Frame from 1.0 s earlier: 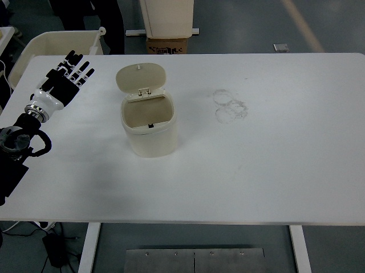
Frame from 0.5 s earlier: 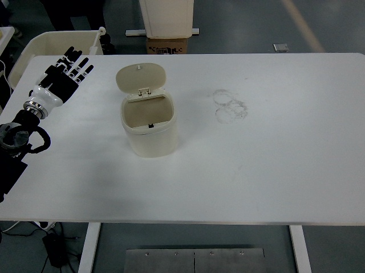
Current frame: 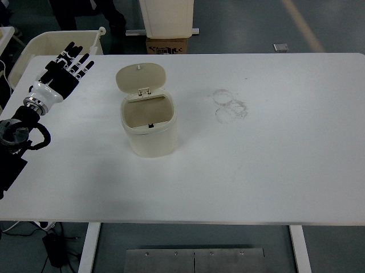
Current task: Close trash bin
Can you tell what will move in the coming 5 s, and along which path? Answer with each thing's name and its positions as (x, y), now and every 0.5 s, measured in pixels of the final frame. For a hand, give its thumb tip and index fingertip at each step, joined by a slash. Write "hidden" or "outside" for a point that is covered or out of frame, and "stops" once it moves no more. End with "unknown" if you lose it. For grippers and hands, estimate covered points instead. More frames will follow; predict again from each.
cream trash bin lid: (141, 78) (141, 78) (141, 78) (141, 78) (141, 78) (141, 78) (141, 78) (141, 79) (144, 88) (147, 100) (149, 106)
black and white robot hand: (63, 63)/(73, 43) (63, 60)/(74, 40) (46, 42)/(61, 21) (42, 15)/(70, 3) (80, 36)/(99, 3) (108, 68)/(128, 20) (119, 78)/(147, 28) (119, 95)/(152, 49) (129, 121)/(166, 78) (129, 146)/(170, 106) (128, 157)/(169, 118)

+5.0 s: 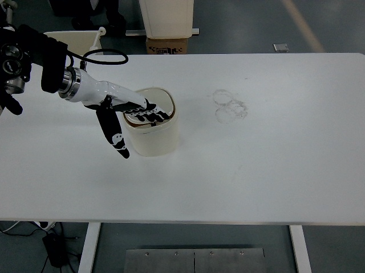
black and white robot hand: (128, 157)/(169, 118) (125, 161)/(165, 122) (124, 159)/(164, 121) (128, 158)/(165, 118) (129, 159)/(165, 119) (132, 147)/(169, 106) (136, 130)/(174, 86) outside outside (41, 32)/(51, 11) (49, 50)/(55, 30)

